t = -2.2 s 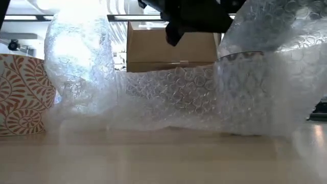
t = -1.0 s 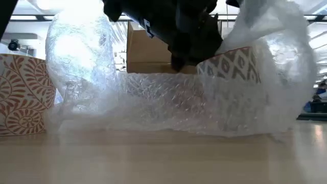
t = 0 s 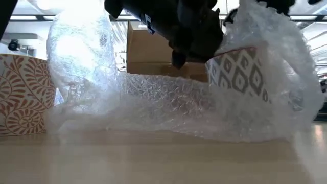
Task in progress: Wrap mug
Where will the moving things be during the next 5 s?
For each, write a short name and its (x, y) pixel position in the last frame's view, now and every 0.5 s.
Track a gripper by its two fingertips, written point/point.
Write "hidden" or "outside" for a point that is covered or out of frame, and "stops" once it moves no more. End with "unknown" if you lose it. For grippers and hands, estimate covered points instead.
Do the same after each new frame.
gray diamond-patterned mug: (245, 91) (248, 93) (254, 91) (254, 91) (255, 92) (255, 92) (253, 93) (255, 93) stops
left gripper: (241, 62)/(244, 59) (248, 36)/(250, 33) (248, 55)/(250, 52) (245, 61)/(248, 58) (243, 49)/(246, 44) (246, 56)/(248, 53) (245, 63)/(248, 60) (246, 59)/(248, 56) (244, 61)/(246, 58) stops
right gripper: (246, 57)/(253, 57) (253, 43)/(262, 43) (262, 38)/(271, 38) (261, 50)/(270, 50) (263, 59)/(271, 59) (257, 61)/(265, 61) (240, 16)/(244, 15) (255, 65)/(262, 65) (236, 42)/(241, 42) (243, 51)/(249, 51) (245, 57)/(250, 57)

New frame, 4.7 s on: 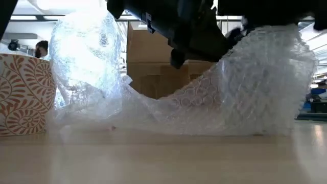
gray diamond-patterned mug: (254, 93) (257, 93) (257, 93) (257, 93) (257, 93) (258, 93) (260, 93) (262, 93) (265, 93) stops
bubble wrap sheet: (231, 93) (234, 94) (234, 94) (234, 94) (234, 95) (234, 95) (234, 96) (237, 96) stops
crumpled bubble wrap: (86, 68) (87, 68) (87, 68) (87, 69) (86, 69) (87, 69) (88, 69) (90, 70) (92, 71) stops
left gripper: (243, 63)/(245, 60) (245, 61)/(247, 58) (244, 62)/(246, 59) (244, 62)/(246, 59) (245, 62)/(247, 59) (245, 61)/(247, 58) (247, 58)/(249, 54) (245, 59)/(247, 56) stops
right gripper: (253, 62)/(260, 62) (239, 54)/(244, 54) (238, 55)/(243, 55) (245, 63)/(251, 63) (250, 66)/(257, 66) (252, 57)/(258, 57) (258, 74)/(265, 74) (260, 75)/(267, 75) (262, 76)/(269, 76) (259, 64)/(265, 64) (256, 54)/(262, 54)

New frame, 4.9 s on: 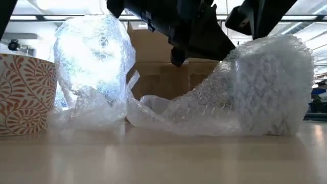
bubble wrap sheet: (239, 96) (239, 97) (238, 96) (237, 96) (235, 96) (231, 96) (231, 96) (231, 96) (235, 87) (239, 78) (250, 83)
crumpled bubble wrap: (92, 72) (92, 72) (92, 72) (90, 71) (85, 75) (79, 83) (80, 80) (81, 80) (84, 81) stops
left gripper: (244, 61)/(246, 58) (244, 62)/(246, 59) (242, 55)/(244, 52) (186, 73)/(189, 71) (134, 86)/(138, 84) (105, 88)/(111, 86) (142, 82)/(147, 79) (142, 105)/(155, 103) (148, 62)/(182, 63) (200, 41)/(228, 30) (254, 60)/(257, 55)
right gripper: (254, 48)/(259, 48) (265, 77)/(271, 77) (256, 58)/(262, 58) (299, 66)/(303, 65) (320, 72)/(323, 71) (309, 74)/(315, 73) (307, 72)/(313, 72) (307, 72)/(313, 72) (306, 71)/(312, 71) (300, 65)/(306, 65) (288, 46)/(293, 45)

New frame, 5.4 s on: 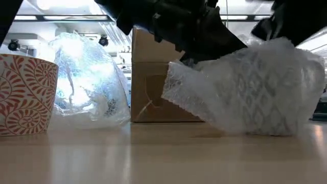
gray diamond-patterned mug: (269, 94) (271, 93) (267, 93) (267, 93) (272, 93) (277, 93) stops
bubble wrap sheet: (248, 87) (250, 80) (249, 80) (251, 80) (255, 80) (260, 79) (266, 80) (272, 81) (277, 82) (278, 83) (279, 86)
left gripper: (254, 60)/(258, 56) (237, 29)/(240, 16) (228, 34)/(231, 26) (226, 38)/(229, 34) (234, 41)/(237, 36) (242, 44)/(246, 38) (230, 45)/(235, 40) (198, 64)/(202, 60) (236, 58)/(240, 53) (252, 56)/(255, 52) (252, 57)/(255, 52)
right gripper: (274, 57)/(281, 57) (278, 71)/(285, 71) (275, 67)/(282, 67) (274, 63)/(282, 63) (279, 59)/(286, 59) (283, 56)/(290, 56) (284, 58)/(291, 58) (282, 64)/(289, 64) (281, 64)/(288, 64) (264, 50)/(270, 50) (266, 58)/(272, 58)

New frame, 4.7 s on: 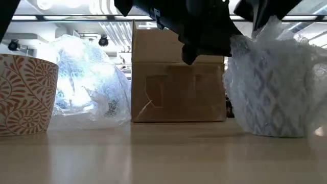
gray diamond-patterned mug: (278, 94) (277, 94) (279, 94) (279, 94) (280, 94) (280, 94) (281, 94) (282, 94) stops
bubble wrap sheet: (278, 83) (279, 87) (280, 88) (280, 88) (281, 88) (281, 89) (282, 89) stops
left gripper: (251, 57)/(254, 52) (252, 57)/(255, 52) (252, 57)/(255, 52) (244, 56)/(249, 52) (231, 55)/(238, 51) (257, 55)/(260, 51) (259, 56)/(261, 52) (259, 56)/(262, 53) (260, 57)/(263, 53) (261, 56)/(263, 53) (262, 53)/(264, 50)
right gripper: (253, 41)/(259, 40) (274, 70)/(281, 70) (267, 62)/(273, 61) (270, 73)/(278, 73) (270, 74)/(277, 74) (272, 67)/(278, 67) (281, 32)/(285, 31) (303, 61)/(309, 61) (291, 59)/(298, 59) (283, 70)/(290, 70) (277, 66)/(284, 66)

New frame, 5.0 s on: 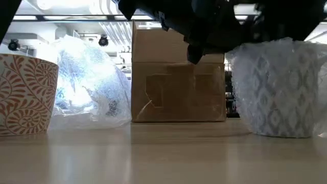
right gripper: (277, 66)/(284, 66) (266, 59)/(272, 59) (277, 68)/(285, 68) (278, 74)/(285, 74) (265, 55)/(272, 54) (286, 38)/(290, 37) (319, 66)/(321, 66) (326, 76)/(326, 76) (316, 71)/(321, 71) (297, 54)/(304, 54) (283, 54)/(290, 54)

